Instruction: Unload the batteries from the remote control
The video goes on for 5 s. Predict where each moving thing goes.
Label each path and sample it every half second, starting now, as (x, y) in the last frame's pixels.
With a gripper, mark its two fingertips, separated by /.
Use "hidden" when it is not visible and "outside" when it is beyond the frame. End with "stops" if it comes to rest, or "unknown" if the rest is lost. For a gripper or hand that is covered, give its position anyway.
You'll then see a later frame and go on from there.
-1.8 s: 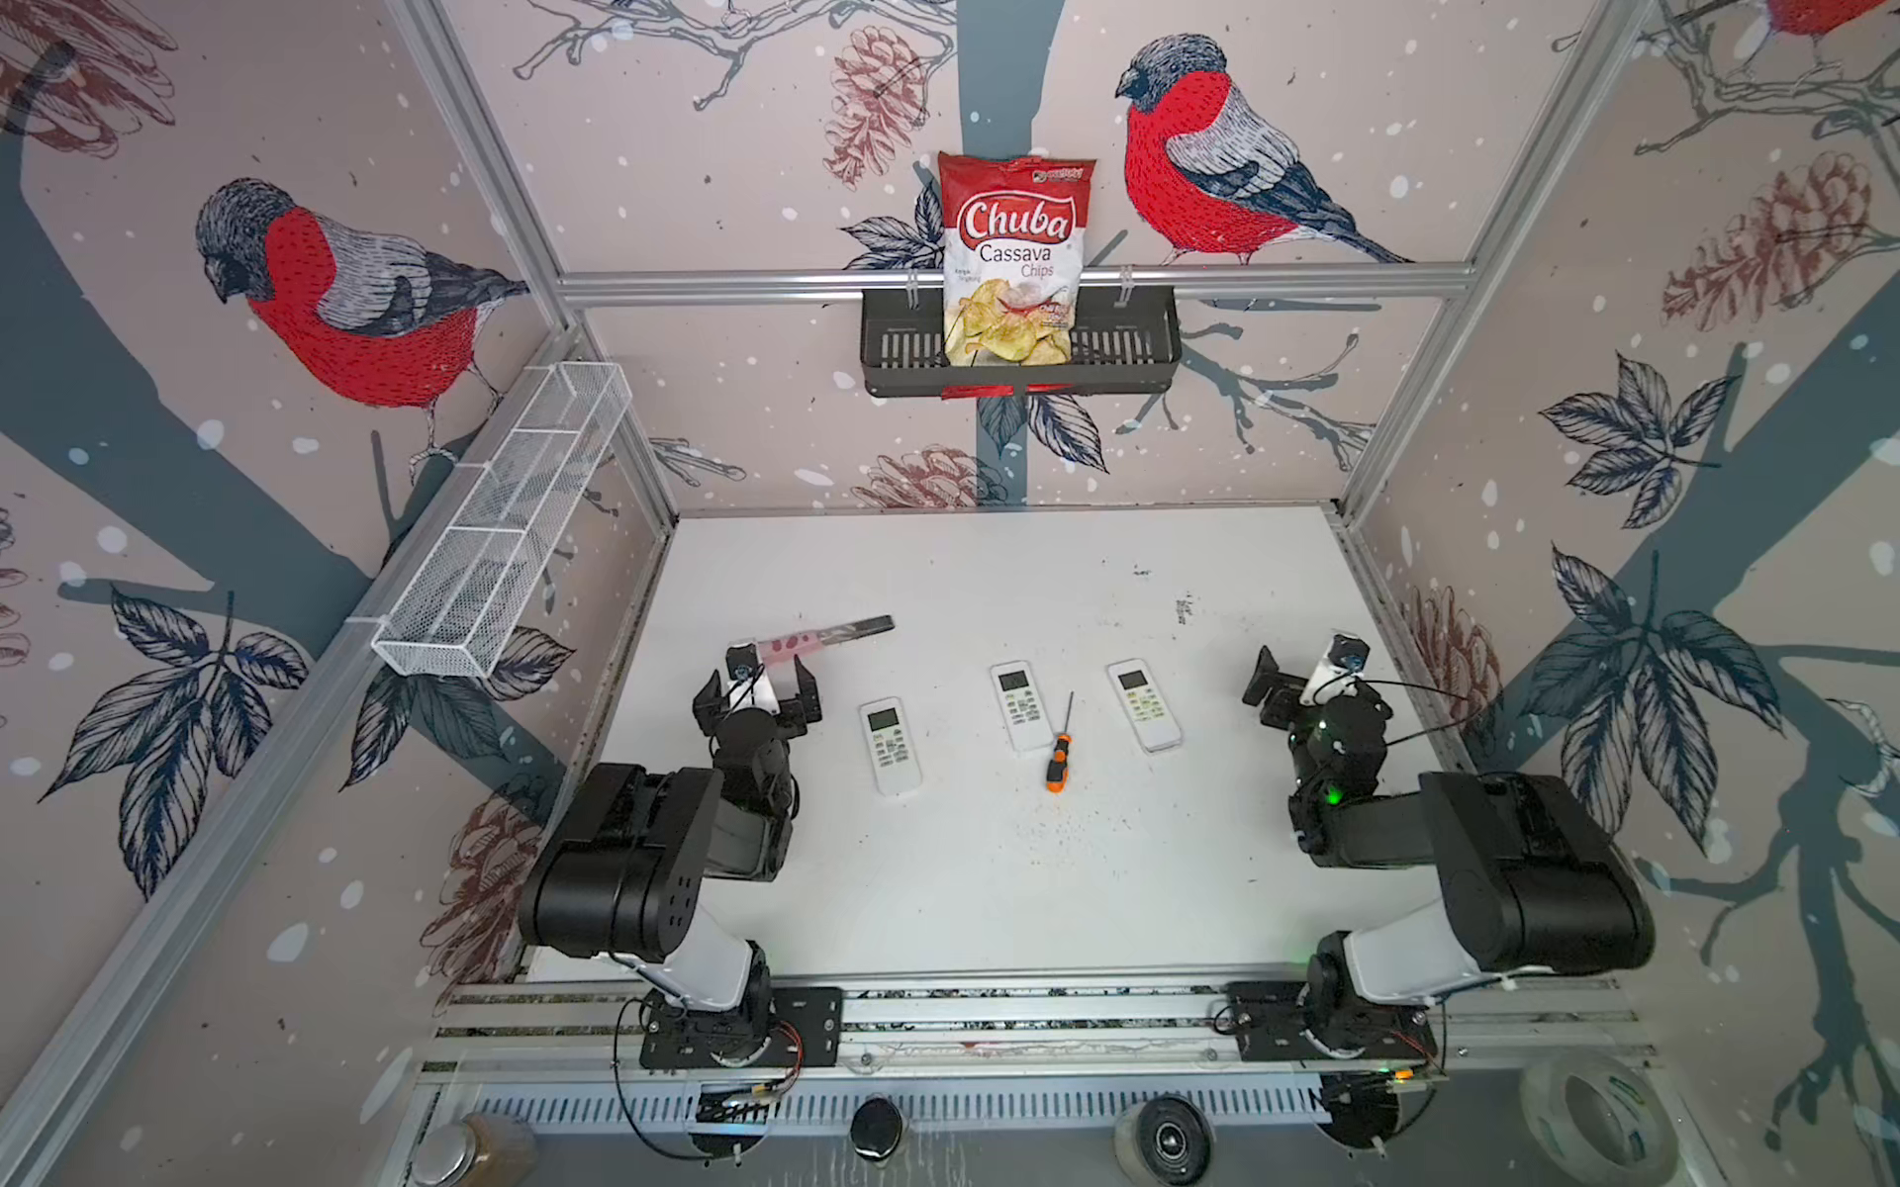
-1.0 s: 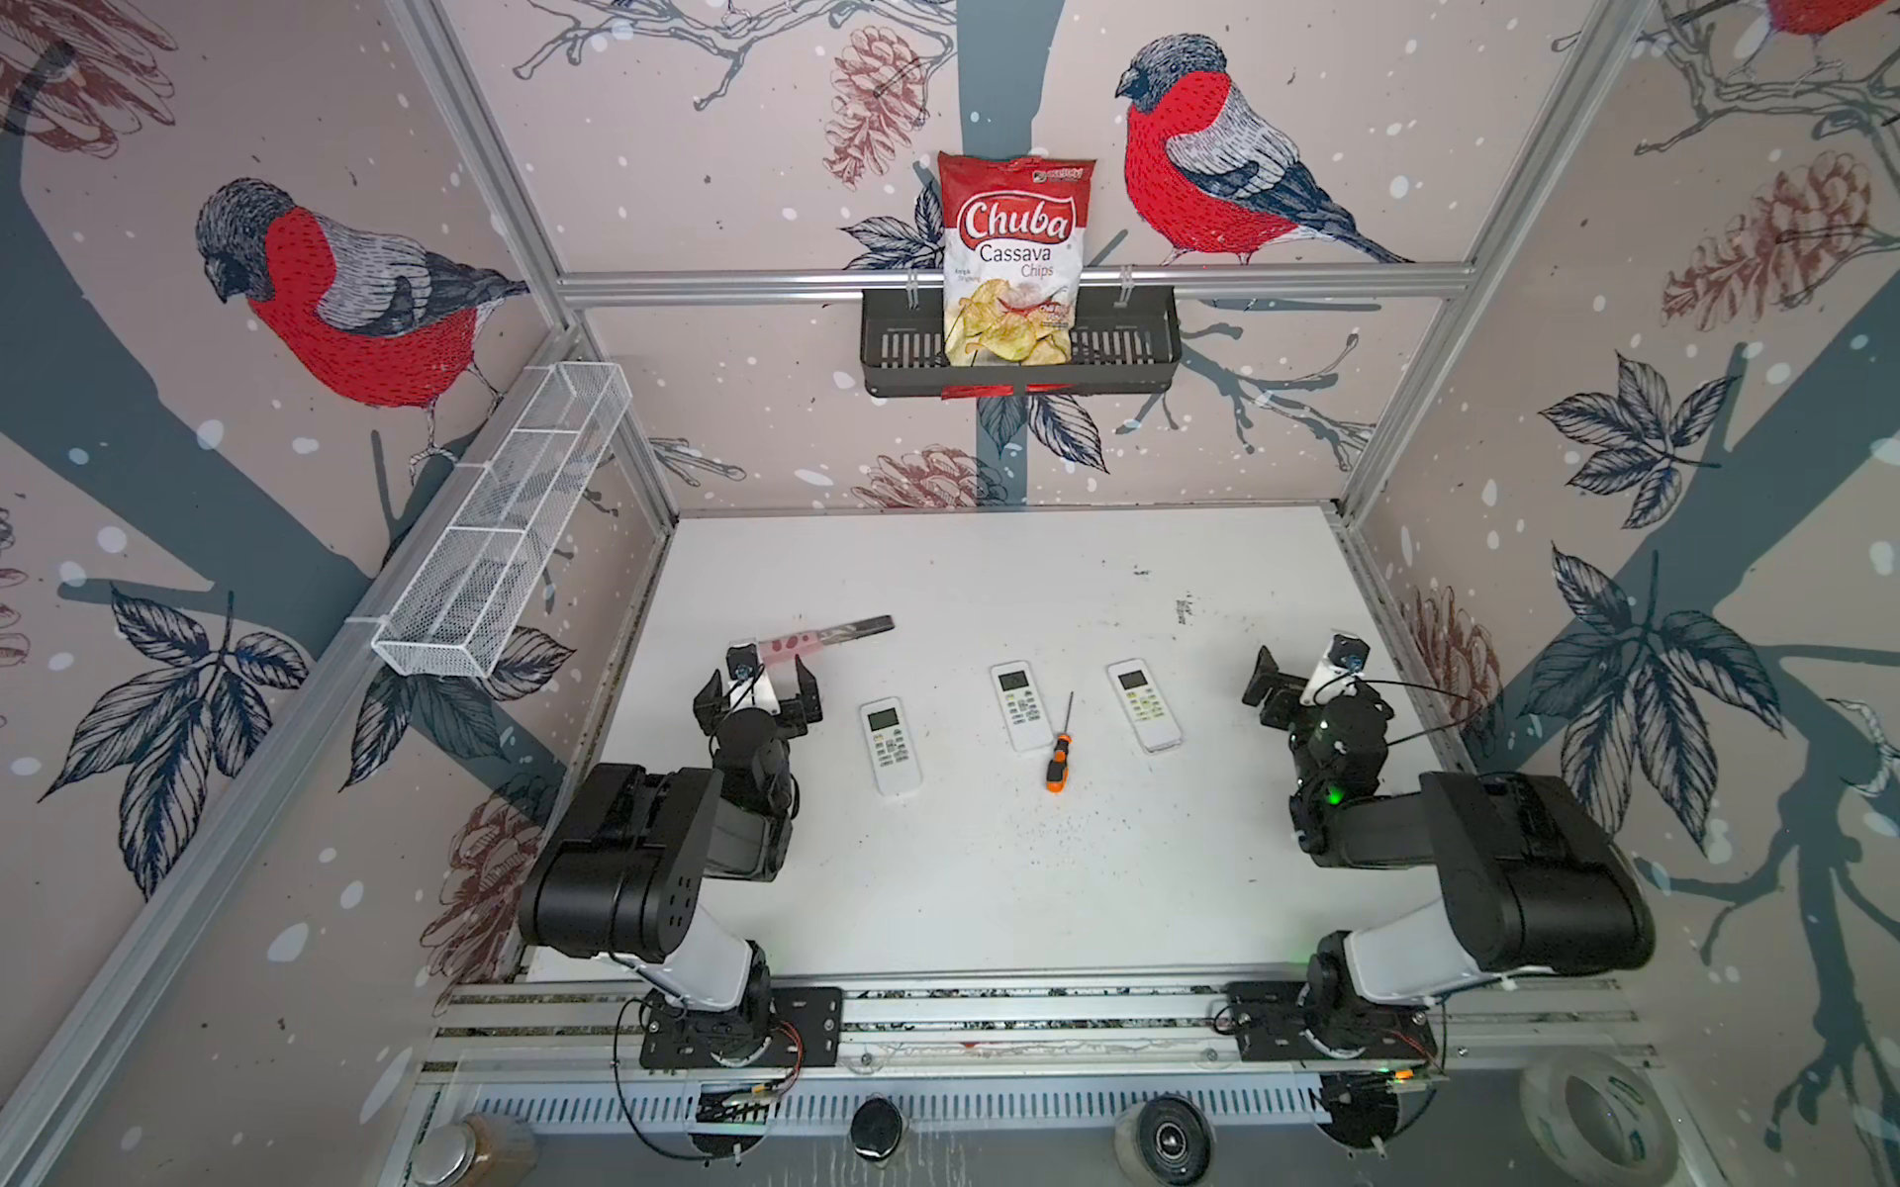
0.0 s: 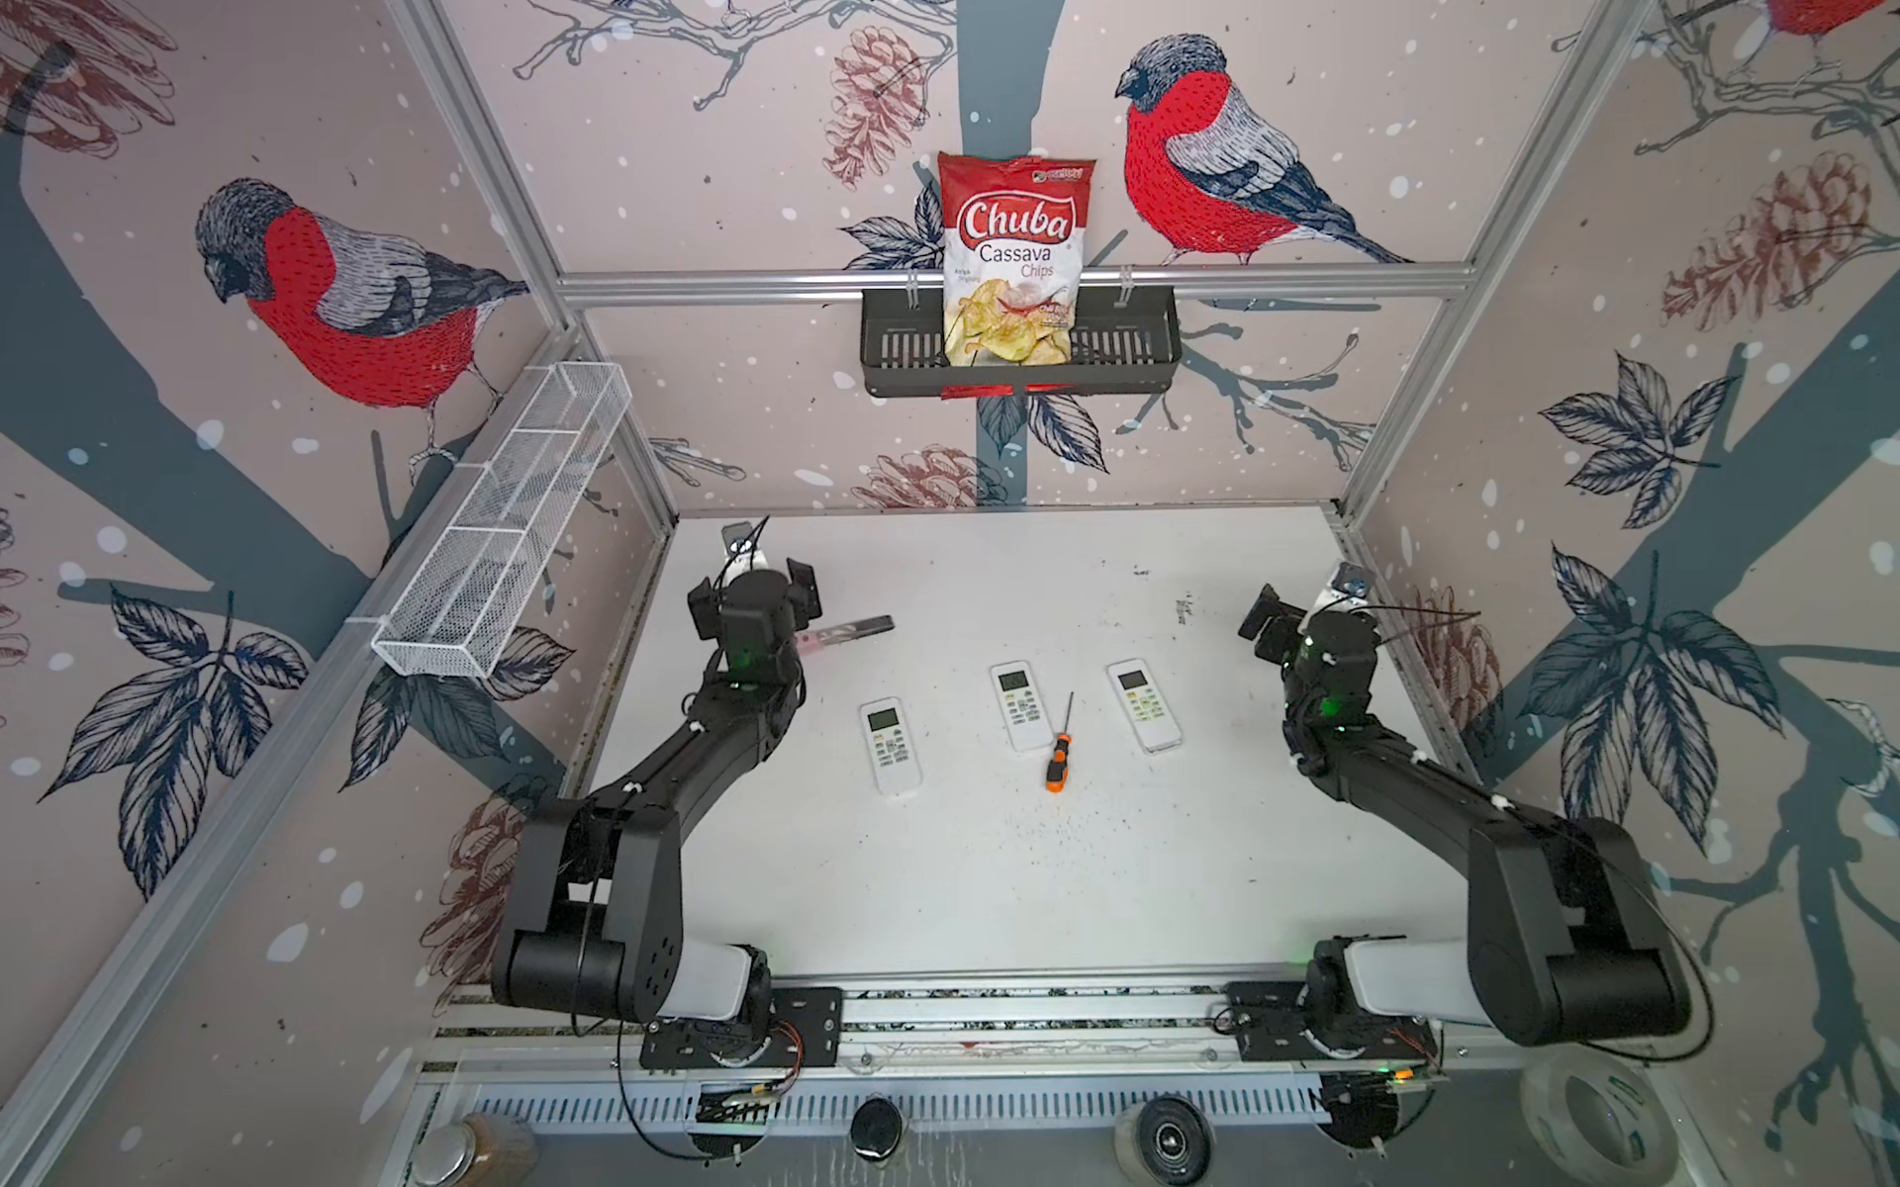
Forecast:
white remote control: (891, 745) (891, 745) (891, 745) (891, 745) (891, 745) (891, 745) (894, 741) (902, 732) (940, 665) (992, 588) (1024, 552)
robot's left gripper: (712, 580)/(787, 563) (774, 644)/(845, 627) (840, 719)/(902, 707) (855, 747)/(913, 733) (865, 737)/(916, 723) (869, 737)/(909, 725) (874, 727)/(912, 717) (884, 721)/(921, 712) (924, 647)/(957, 635) (987, 572)/(1009, 563) (1026, 533)/(1034, 525)
robot's right gripper: (1267, 589)/(1340, 615) (1244, 597)/(1309, 633) (1228, 602)/(1291, 638) (1227, 595)/(1289, 632) (1224, 597)/(1285, 632) (1218, 597)/(1279, 632) (1211, 595)/(1273, 628) (1192, 598)/(1253, 625) (1164, 587)/(1206, 599) (1128, 570)/(1146, 565) (1085, 554)/(1096, 545)

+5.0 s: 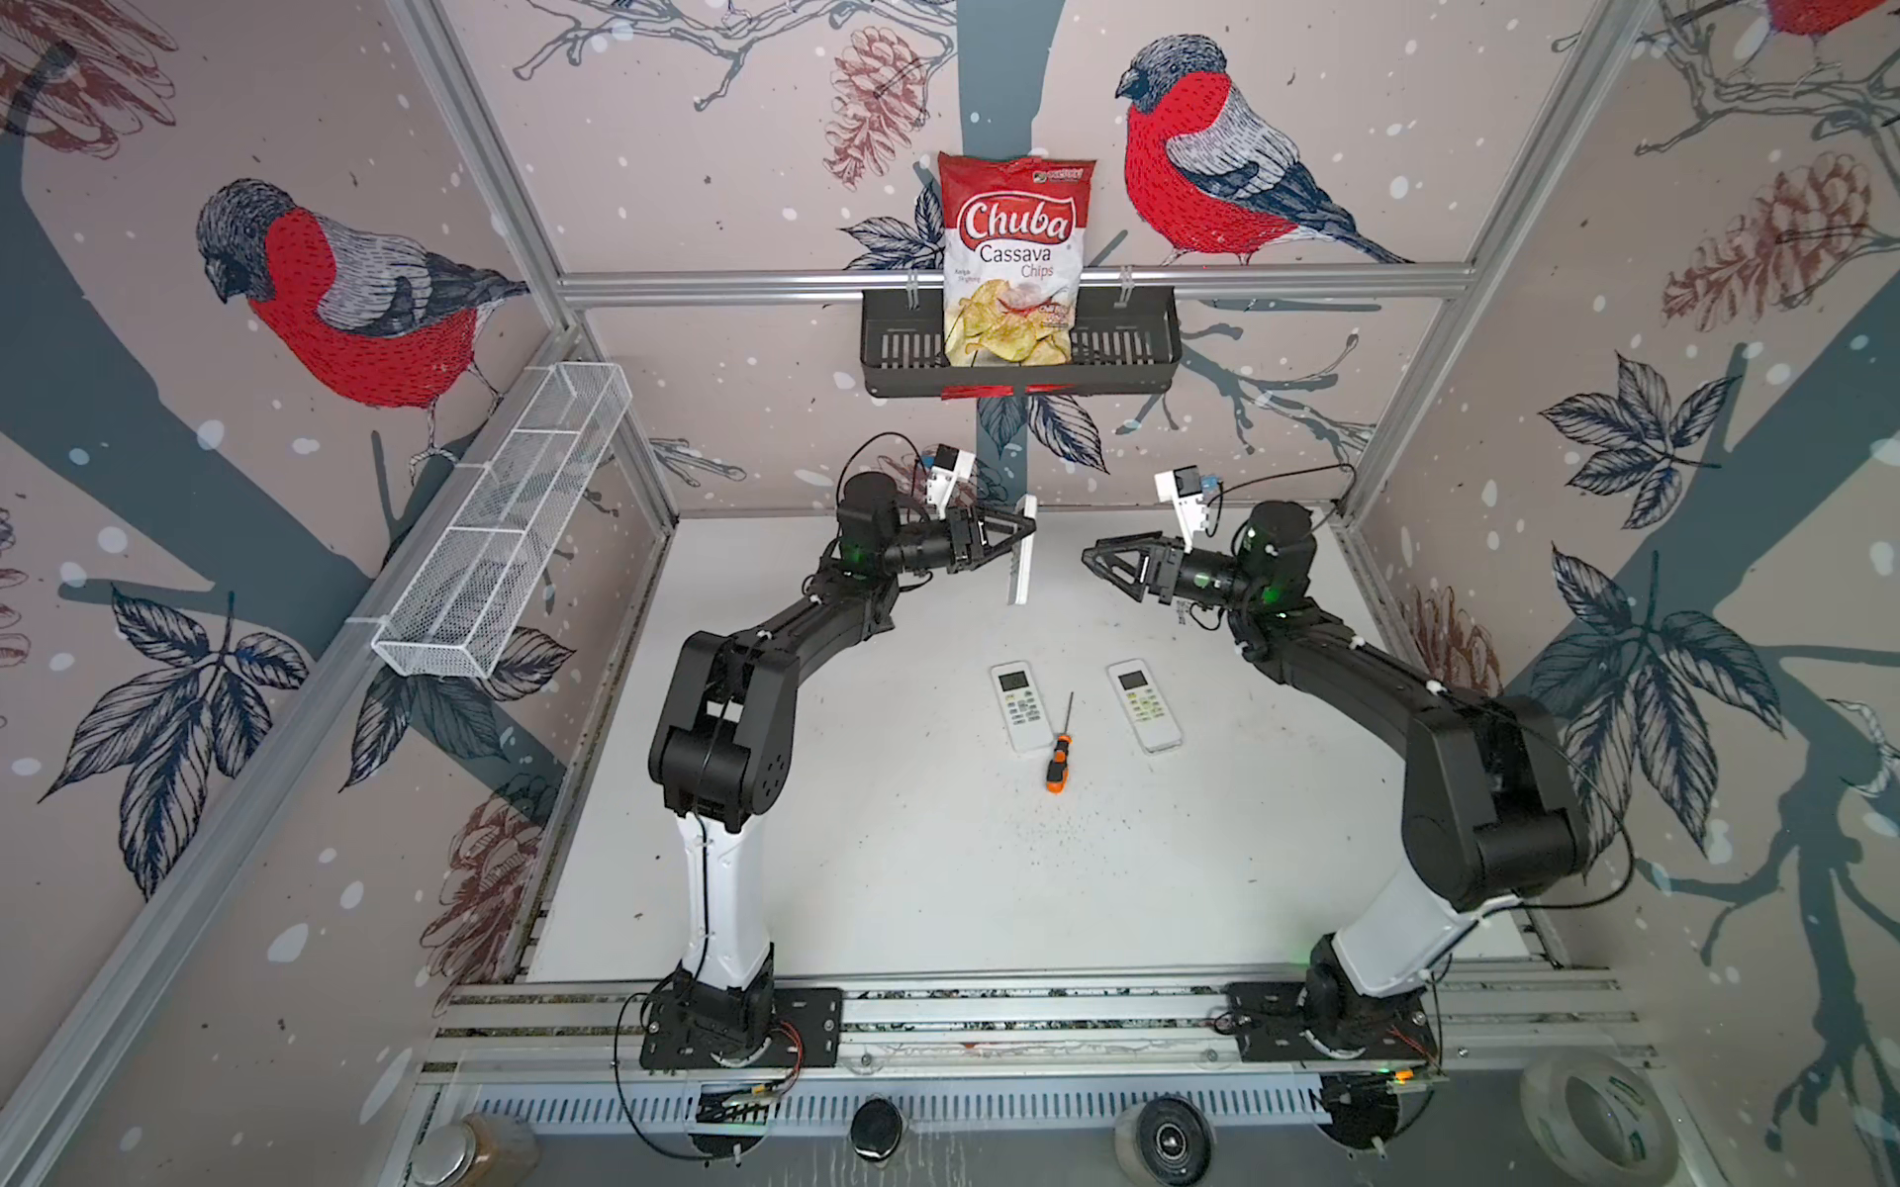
white remote control: (1024, 552) (1032, 537) (1035, 539) (1036, 538) (1036, 536) (1036, 535) (1036, 534) (1036, 535) (1037, 539) (1043, 543) (1069, 543)
robot's left gripper: (1026, 533)/(1034, 525) (1041, 517)/(1040, 508) (1045, 522)/(1045, 514) (1045, 519)/(1046, 512) (1045, 519)/(1046, 512) (1045, 520)/(1047, 514) (1044, 516)/(1045, 510) (1046, 517)/(1047, 511) (1051, 527)/(1053, 517) (1024, 513)/(1031, 505) (962, 523)/(993, 528)
robot's right gripper: (1085, 554)/(1096, 545) (1059, 536)/(1069, 529) (1040, 531)/(1049, 525) (1035, 536)/(1042, 532) (1036, 534)/(1040, 533) (1032, 533)/(1034, 534) (1031, 533)/(1032, 533) (1031, 534)/(1032, 535) (1030, 539)/(1030, 539) (1035, 541)/(1035, 541) (1065, 536)/(1068, 543)

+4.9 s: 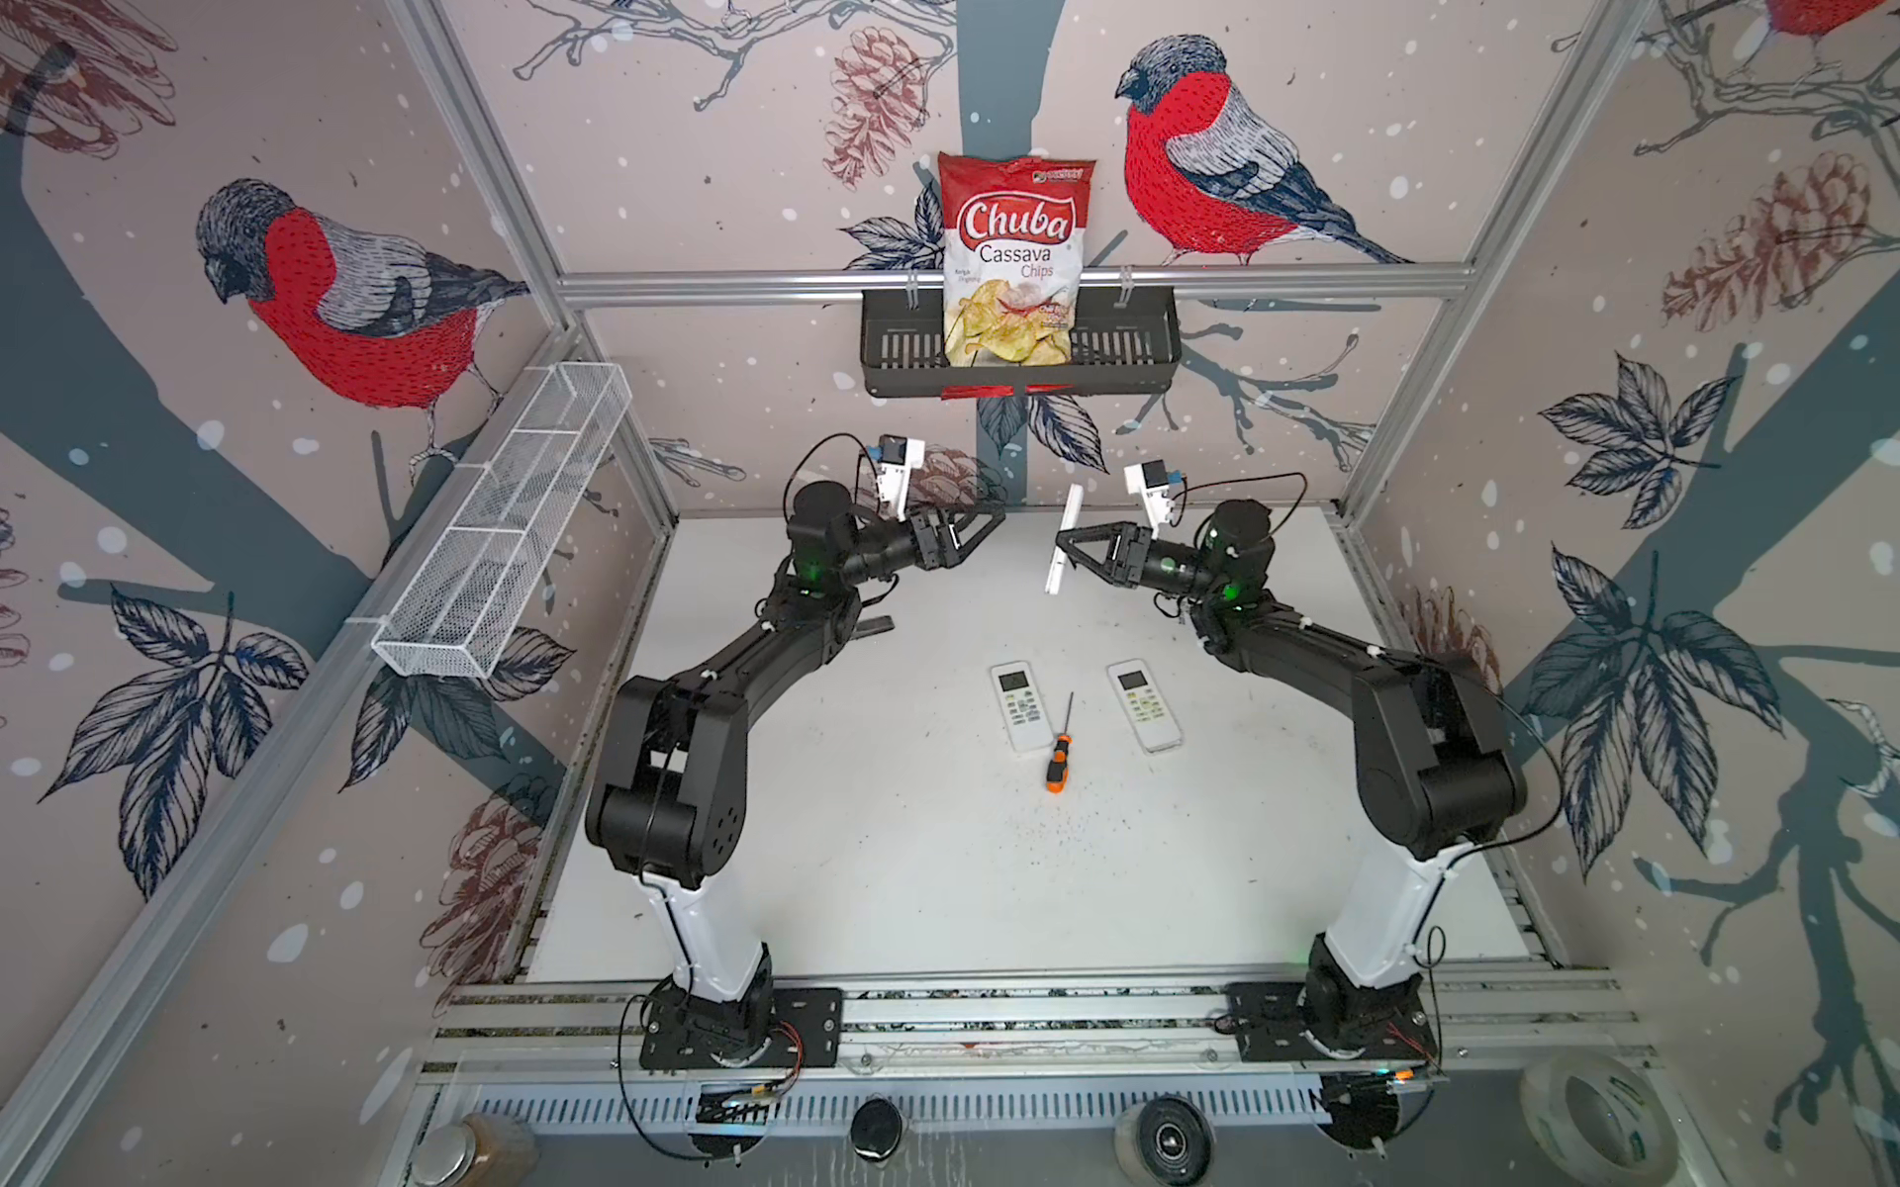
white remote control: (1063, 540) (1091, 554) (1120, 568) (1141, 576) (1130, 564) (1121, 556) stops
white battery cover: (1057, 576) (1079, 582) (1101, 588) (1117, 591) (1105, 581) (1094, 573) stops
robot's left gripper: (975, 509)/(1001, 513) (954, 580)/(998, 593) (991, 615)/(1035, 625) (1039, 600)/(1077, 608) (1075, 595)/(1110, 604) (1084, 585)/(1107, 589) stops
robot's right gripper: (1058, 537)/(1061, 542) (1100, 534)/(1108, 551) (1139, 560)/(1149, 589) (1137, 560)/(1148, 590) (1123, 547)/(1134, 576) (1117, 544)/(1128, 573) stops

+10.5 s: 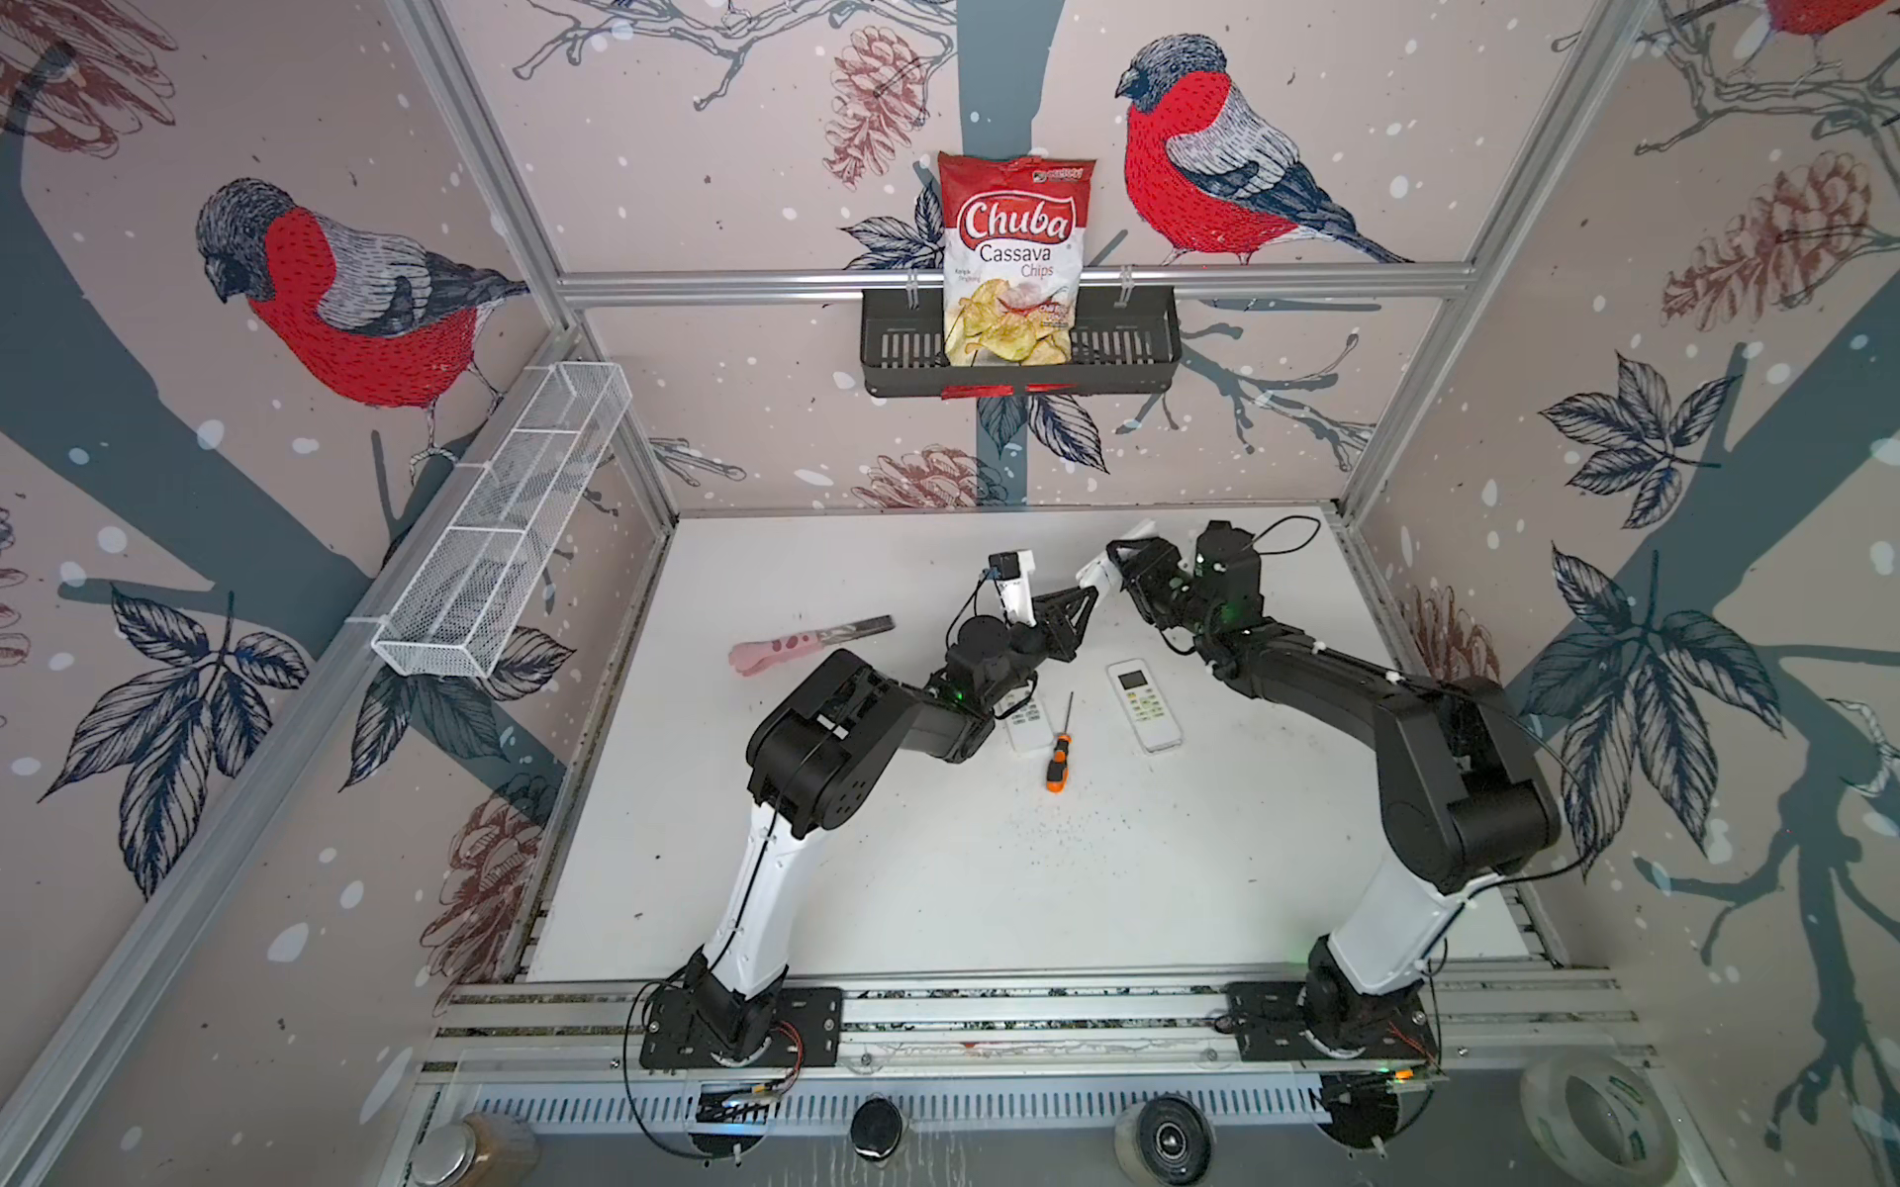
white remote control: (1119, 558) (1119, 559) (1119, 562) (1120, 564) (1122, 565) (1122, 561) (1077, 576) (1021, 599) (960, 671) (940, 709) (944, 715)
white battery cover: (1092, 576) (1089, 577) (1088, 580) (1087, 583) (1085, 585) (1051, 597) hidden hidden hidden (1006, 614) hidden
robot's left gripper: (1086, 590)/(1097, 591) (1089, 591)/(1099, 593) (1091, 591)/(1101, 593) (1096, 587)/(1106, 588) (1103, 595)/(1112, 597) (1064, 578)/(1077, 580) (983, 582)/(1039, 583) (874, 627)/(943, 611) (807, 672)/(878, 646) (793, 690)/(863, 663) (793, 694)/(862, 667)
robot's right gripper: (1110, 545)/(1122, 572) (1109, 547)/(1122, 573) (1109, 550)/(1122, 576) (1109, 551)/(1122, 577) (1112, 552)/(1125, 578) (1113, 550)/(1127, 575) (1083, 551)/(1107, 567) (1001, 601)/(1033, 600) (933, 685)/(967, 671) (922, 724)/(954, 704) (920, 731)/(961, 704)

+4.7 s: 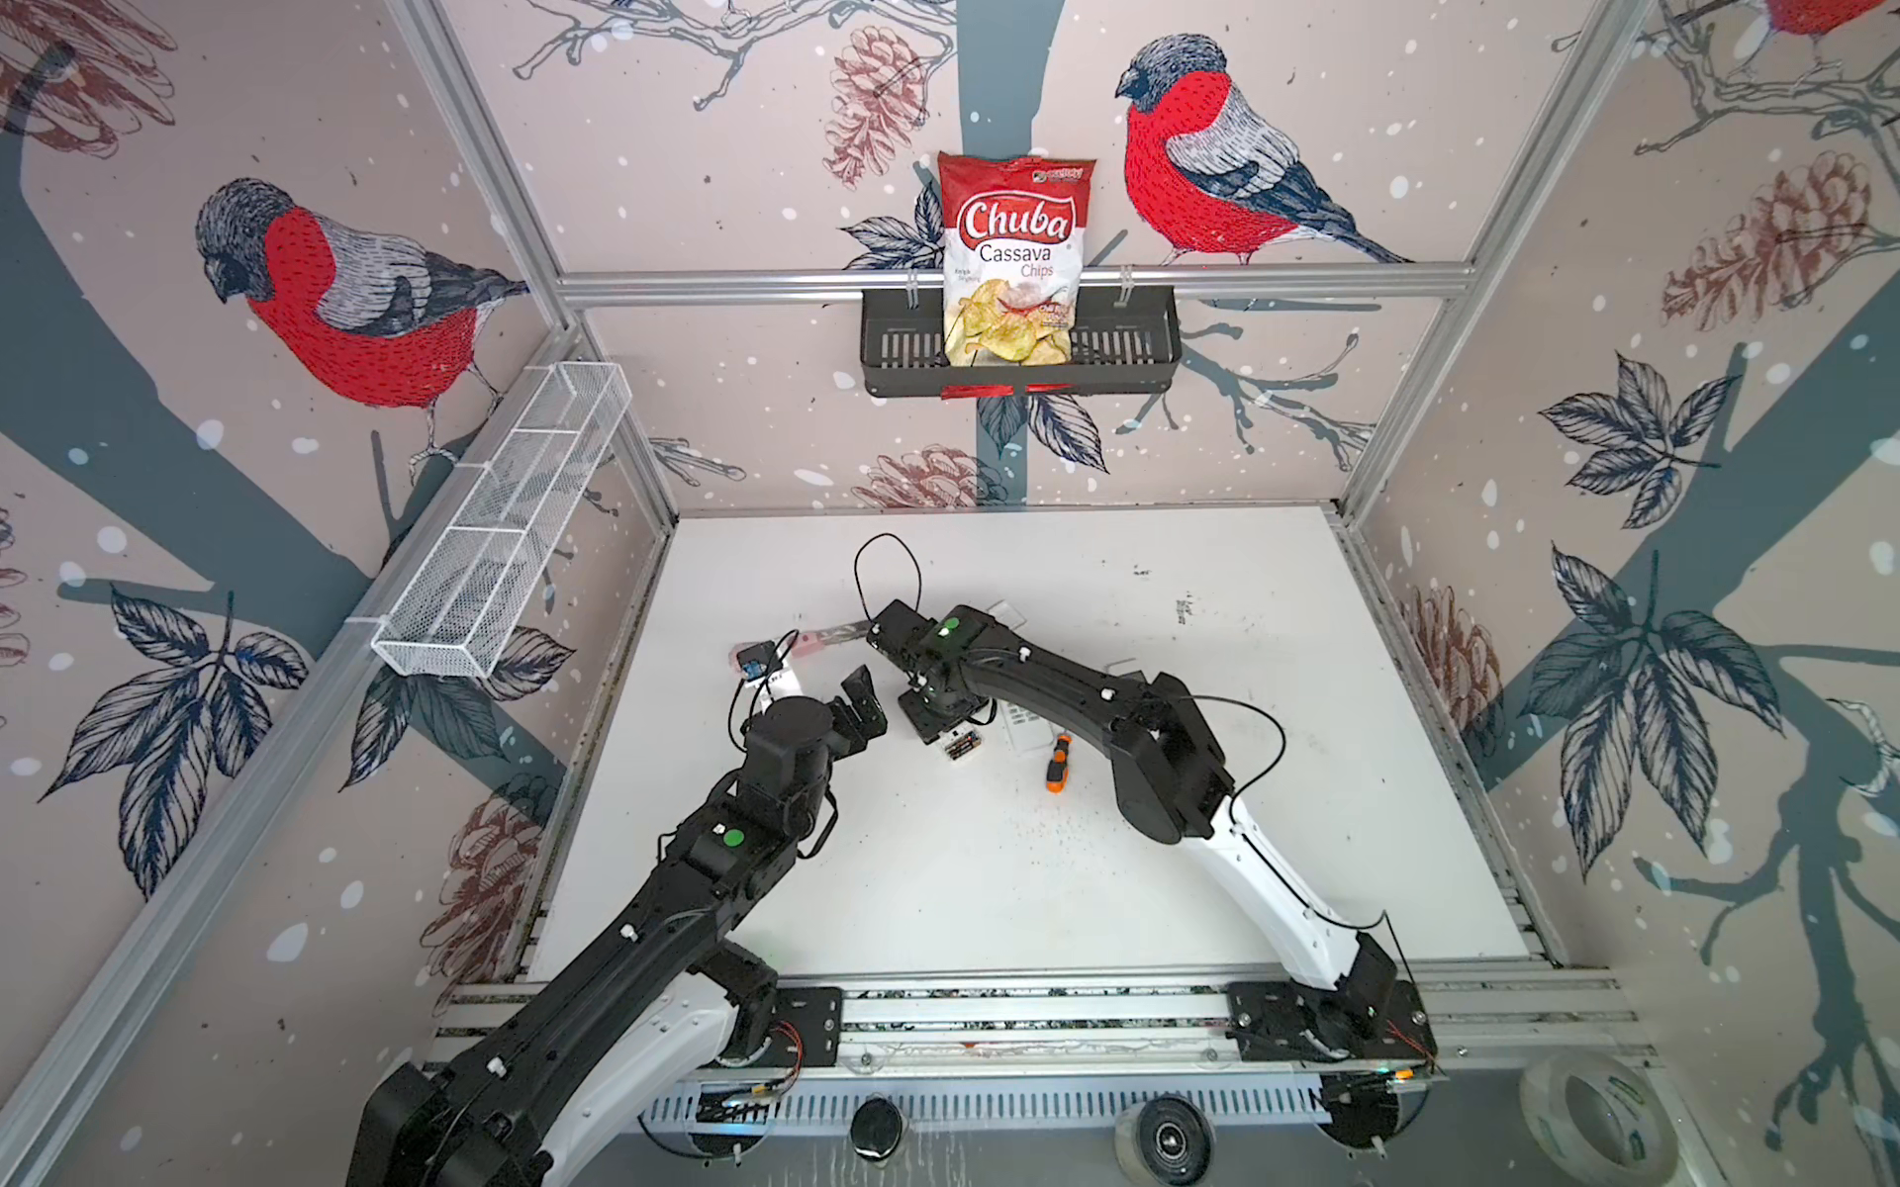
orange and black screwdriver: (1060, 748) (1060, 748) (1060, 748) (1060, 748) (1061, 746) (1066, 739) (1061, 724) (1040, 703) (1009, 700) (1005, 695) (997, 669)
robot's left gripper: (795, 697)/(864, 670) (792, 689)/(861, 662) (829, 671)/(897, 651) (847, 678)/(914, 662) (849, 686)/(916, 671) (855, 686)/(922, 671) (904, 670)/(955, 659) (970, 663)/(995, 657) (988, 654)/(1002, 649) (1000, 647)/(1001, 647) (988, 628)/(989, 628)
robot's right gripper: (924, 731)/(955, 710) (916, 713)/(963, 684) (1013, 690)/(1065, 674) (1060, 742)/(1100, 737) (1047, 759)/(1077, 756) (1051, 756)/(1067, 754) (1059, 719)/(1076, 716) (1023, 699)/(1035, 694) (1002, 701)/(1013, 695) (1001, 700)/(1012, 694) (1030, 676)/(1062, 665)

